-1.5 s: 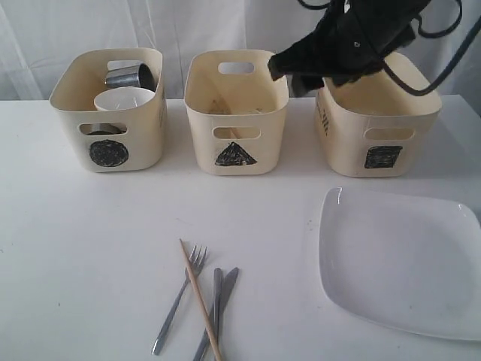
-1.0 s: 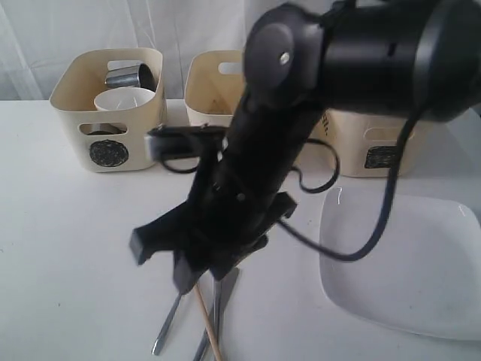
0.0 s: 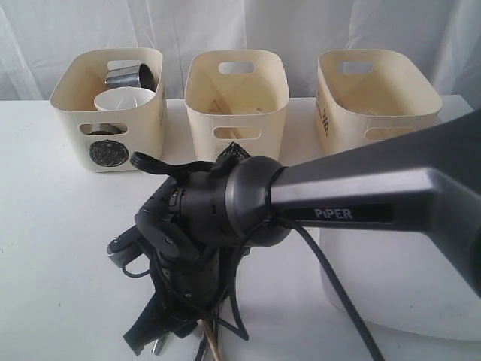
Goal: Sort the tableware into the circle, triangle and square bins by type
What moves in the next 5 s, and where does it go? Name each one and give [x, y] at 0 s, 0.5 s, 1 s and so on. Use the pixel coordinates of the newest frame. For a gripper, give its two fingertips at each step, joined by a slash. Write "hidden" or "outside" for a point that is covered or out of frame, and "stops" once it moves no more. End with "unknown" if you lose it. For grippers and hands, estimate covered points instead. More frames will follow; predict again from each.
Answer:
wooden chopstick: [200, 305] [210, 223] [221, 142] [232, 60] [248, 65] [256, 73] [240, 92] [221, 92] stops
robot's right gripper: [184, 328]/[206, 306] [192, 319]/[196, 315] [167, 156]/[172, 153] [215, 26]/[220, 25] [252, 52]/[256, 52] [265, 27]/[269, 27] [240, 36]/[259, 35] [250, 9]/[265, 8] [264, 143]/[264, 143] [204, 319]/[219, 309] outside/[224, 359]

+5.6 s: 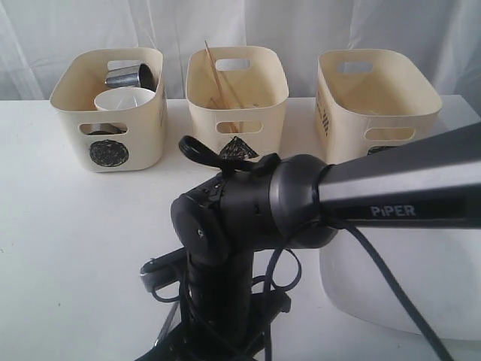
wooden chopstick: [221, 92] [221, 92] [221, 92] [221, 92] [221, 92] [220, 84] [218, 74] [217, 68] stops
metal spoon: hidden hidden hidden hidden [219, 44] [227, 69] [237, 101] [243, 120] hidden [243, 120] [243, 120]
robot's right gripper: outside outside outside [203, 178]/[206, 177] [210, 53]/[213, 52] [230, 59]/[238, 59] [245, 51]/[273, 51] [236, 193]/[247, 191] [138, 277]/[152, 272] [156, 300]/[187, 288] [144, 316]/[180, 302]

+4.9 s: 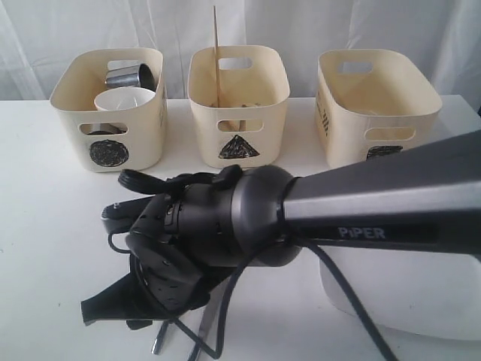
wooden chopstick: [217, 68] [217, 68] [217, 68] [217, 68] [217, 68] [217, 68] [217, 68] [218, 68] [221, 69] [228, 75] [247, 86]
metal fork: [177, 296] [178, 297] [181, 296] [183, 293] hidden hidden [249, 52] [253, 60] hidden hidden hidden
metal table knife: [208, 318] [208, 318] [219, 320] [251, 324] stops
robot's right gripper: [143, 313]/[179, 300] [159, 313]/[193, 296] [160, 306]/[193, 291] [179, 299]/[184, 297] [141, 184]/[146, 182] [247, 45]/[252, 45] [243, 39]/[247, 39] [251, 56]/[259, 57] [233, 53]/[257, 56] [211, 55]/[226, 45] [322, 78]/[323, 76]

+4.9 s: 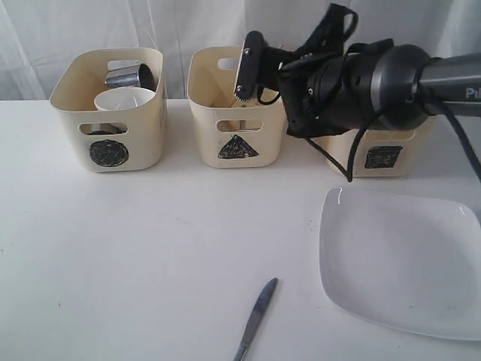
robot's right gripper: [311, 70]/[313, 64] [296, 216]/[297, 216] outside [179, 346]/[197, 338] [221, 346]/[241, 348] [220, 348]/[239, 349] [217, 354]/[247, 355] outside outside [194, 300]/[205, 302] [185, 200]/[197, 201]

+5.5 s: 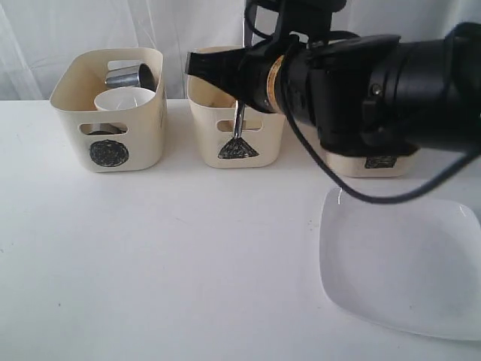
metal table knife: [243, 66] [248, 59] [250, 64] [241, 115] [239, 126] stops
white square plate: [406, 262] [406, 262] [406, 262] [406, 262] [406, 262] [406, 262] [406, 262] [406, 262] [406, 262] [382, 279] [352, 295]
robot's right gripper: [234, 71]/[243, 73] [243, 54]/[250, 54] [248, 55]/[255, 55] [282, 29]/[290, 30] [443, 126]/[443, 126] [458, 215]/[458, 215] [466, 219]/outside [456, 201]/outside [440, 225]/[474, 221] [413, 235]/[428, 230] [405, 259]/[409, 258]

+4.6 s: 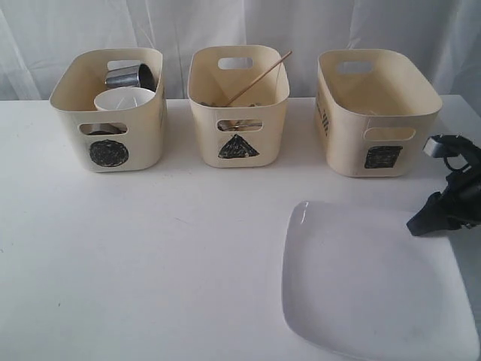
white square plate: [376, 283] [346, 299] [334, 292] [329, 287] [322, 287] [316, 287] [300, 264] [307, 250] [306, 226] [282, 206] [261, 102]
robot's right gripper: [409, 240]/[420, 236] [406, 259]/[410, 257] [396, 240]/[397, 240] [393, 236]/[395, 236] [386, 237]/[391, 239] [386, 239]/[387, 239] [376, 221]/[378, 222] [385, 201]/[387, 203] [388, 182]/[390, 183] [371, 152]/[373, 154] [367, 68]/[368, 70]

